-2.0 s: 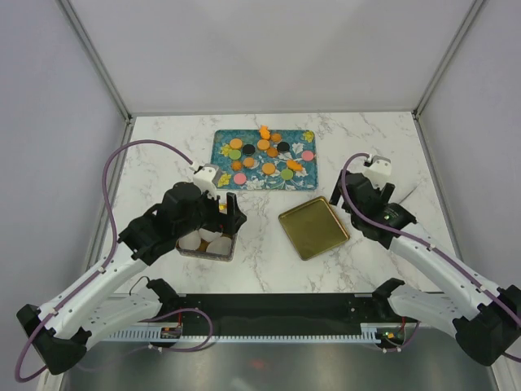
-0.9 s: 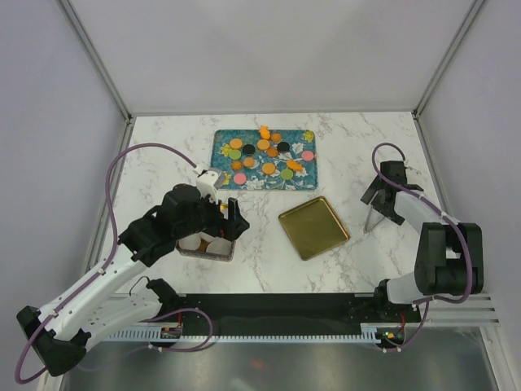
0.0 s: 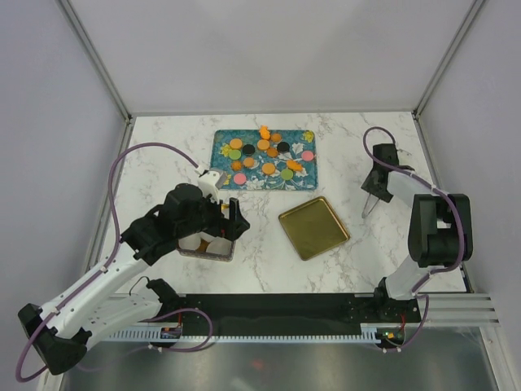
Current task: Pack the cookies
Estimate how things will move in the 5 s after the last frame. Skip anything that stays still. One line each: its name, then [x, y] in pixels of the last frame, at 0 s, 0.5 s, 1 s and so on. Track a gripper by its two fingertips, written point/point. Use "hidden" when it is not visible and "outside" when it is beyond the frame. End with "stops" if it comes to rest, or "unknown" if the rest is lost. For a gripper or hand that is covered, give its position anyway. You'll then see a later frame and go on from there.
metal tongs: [377, 191] [350, 168] [311, 171] [303, 174] [305, 172] [306, 172] [306, 171] [299, 165] [253, 182] [231, 207] [218, 222]
orange fish-shaped cookie: [295, 165] [295, 165] [295, 165] hidden [295, 165] [297, 164] [297, 162] [286, 152] [235, 164] [212, 194] [198, 213]
robot's left gripper: [224, 215]/[249, 224] [217, 212]/[243, 220] [202, 204]/[231, 209] [197, 203]/[226, 206] [197, 204]/[225, 207] [197, 204]/[226, 207] [197, 203]/[225, 206] [191, 196]/[220, 199] [165, 176]/[197, 176] [135, 178]/[168, 173] [140, 182]/[174, 177]
robot's right gripper: [370, 191]/[382, 197] [346, 169]/[360, 173] [295, 174]/[308, 172] [295, 180]/[307, 178] [302, 179]/[313, 176] [303, 178]/[313, 177] [303, 178]/[311, 177] [301, 167]/[310, 166] [243, 188]/[252, 183] [218, 224]/[226, 219] [217, 226]/[224, 220]

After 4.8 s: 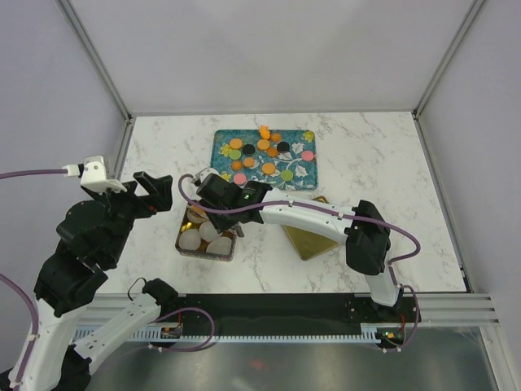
metal tongs: [218, 222] [218, 222] [217, 221] [240, 204] [293, 175] [298, 182] [298, 184] [299, 186] [297, 183] [274, 191] [242, 219]
green round cookie: [287, 174] [287, 174] [287, 174] [287, 174] hidden hidden hidden hidden hidden [257, 176] [219, 204]
robot's left gripper: [137, 180]/[171, 175] [142, 184]/[176, 179] [143, 184]/[176, 179] [145, 183]/[179, 179] [166, 190]/[198, 188] [172, 196]/[203, 195] stops
robot's right gripper: [217, 225]/[224, 219] [216, 226]/[224, 220] [214, 225]/[224, 218] [227, 205]/[237, 199] [296, 183]/[309, 181] [293, 190]/[306, 187] [292, 190]/[305, 187] [295, 192]/[306, 189] [295, 188]/[304, 186] [279, 182]/[288, 180] [242, 221]/[250, 215]

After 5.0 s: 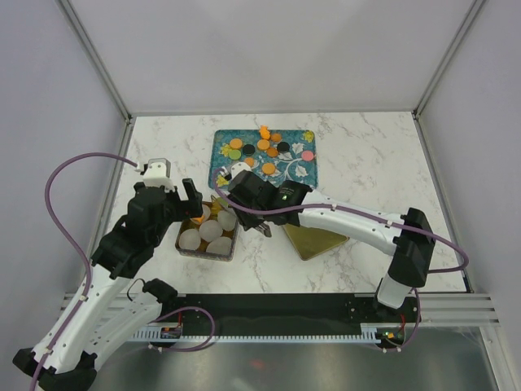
metal tongs: [242, 218] [244, 223] [246, 228] [246, 225] [264, 195] [277, 177] [273, 181] [264, 186] [255, 191] [247, 205] [238, 225]
green round cookie: [219, 204] [223, 210] [226, 216] [228, 220] [229, 221] [229, 221] [229, 221] [229, 221] [229, 221] hidden hidden
orange round biscuit: [269, 169] [269, 169] [269, 169] [269, 169] [269, 169] hidden hidden hidden [232, 176] [226, 190] [217, 212]
robot's left gripper: [170, 196]/[200, 194] [170, 196]/[201, 194] [171, 195]/[201, 193] [170, 195]/[201, 192] [170, 195]/[201, 192] [170, 195]/[201, 193] [171, 195]/[201, 193] [172, 195]/[202, 193] [172, 196]/[203, 194] [163, 182]/[194, 179] [162, 185]/[193, 182]
robot's right gripper: [242, 220]/[250, 214] [245, 231]/[253, 225] [244, 234]/[254, 226] [244, 233]/[255, 225] [268, 186]/[281, 182] [273, 183]/[288, 178] [275, 184]/[286, 180] [276, 183]/[286, 180] [271, 175]/[281, 172] [234, 230]/[242, 222] [232, 244]/[240, 236]

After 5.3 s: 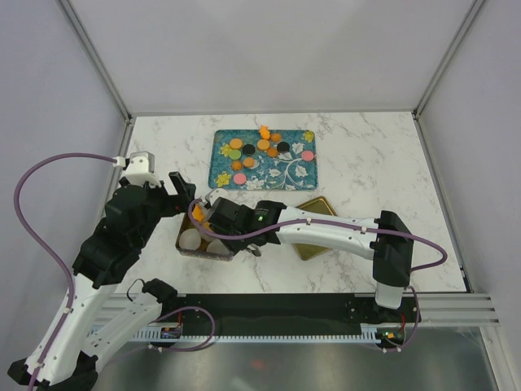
metal tongs: [233, 239] [233, 241] [258, 182] [260, 168] [260, 170] [260, 171] [260, 172] [260, 174] [260, 173] [261, 168] [263, 169]
robot's right gripper: [231, 245]/[241, 235] [231, 245]/[241, 235] [256, 188]/[268, 182] [260, 175]/[272, 170] [259, 177]/[271, 172] [258, 178]/[270, 173] [257, 177]/[269, 172] [259, 178]/[269, 174] [260, 179]/[269, 176] [261, 171]/[269, 168] [263, 172]/[272, 169]

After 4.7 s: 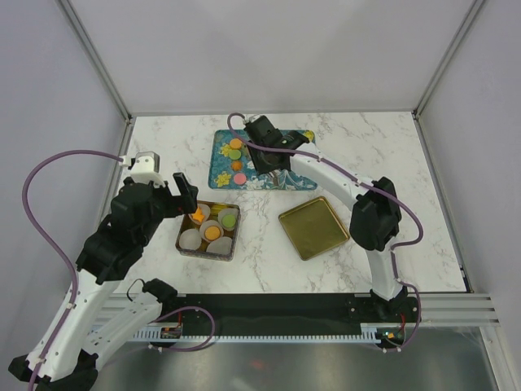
metal tongs: [261, 166] [265, 170] [229, 230] [222, 238] [217, 244] [217, 247] [217, 248] [216, 249] [216, 249] [223, 241] [269, 196]
small orange cookie: [248, 152] [251, 155] [206, 216] [198, 223] [195, 229] [193, 233] [192, 235] [191, 237] [192, 240] stops
robot's left gripper: [165, 190]/[196, 187] [166, 190]/[198, 187] [162, 182]/[194, 178] [150, 190]/[184, 185] [144, 189]/[178, 183] [134, 183]/[167, 171] [141, 175]/[171, 161] [146, 172]/[174, 158] [148, 170]/[176, 156] [151, 171]/[178, 157] [166, 181]/[192, 169]
robot's right gripper: [261, 169]/[269, 166] [264, 173]/[273, 170] [228, 233]/[235, 226] [216, 243]/[224, 236] [216, 244]/[223, 237] [216, 251]/[223, 243] [216, 252]/[223, 245] [215, 253]/[222, 245] [213, 255]/[223, 244] [217, 249]/[227, 239] [265, 202]/[277, 197]

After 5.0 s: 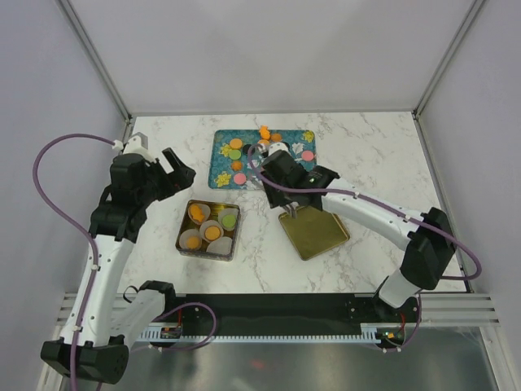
metal tongs: [273, 192] [270, 177] [256, 182] [252, 187] [252, 189] [252, 190] [252, 191] [253, 187] [254, 188] [249, 231] [249, 245]
pink round cookie: [239, 178] [239, 178] [239, 178] [239, 178] [239, 178] [239, 178] [239, 178] [239, 173] [236, 172] [224, 217] [222, 234]
robot's left gripper: [168, 182]/[193, 171] [174, 194]/[199, 184] stops
robot's right gripper: [271, 199]/[282, 194] [277, 178]/[287, 175] [251, 191]/[262, 186] [252, 193]/[263, 188] [251, 194]/[262, 189] [250, 195]/[261, 189] [250, 196]/[260, 190] [253, 195]/[261, 191] [254, 183]/[263, 179] [247, 242]/[254, 235] [248, 257]/[255, 249]

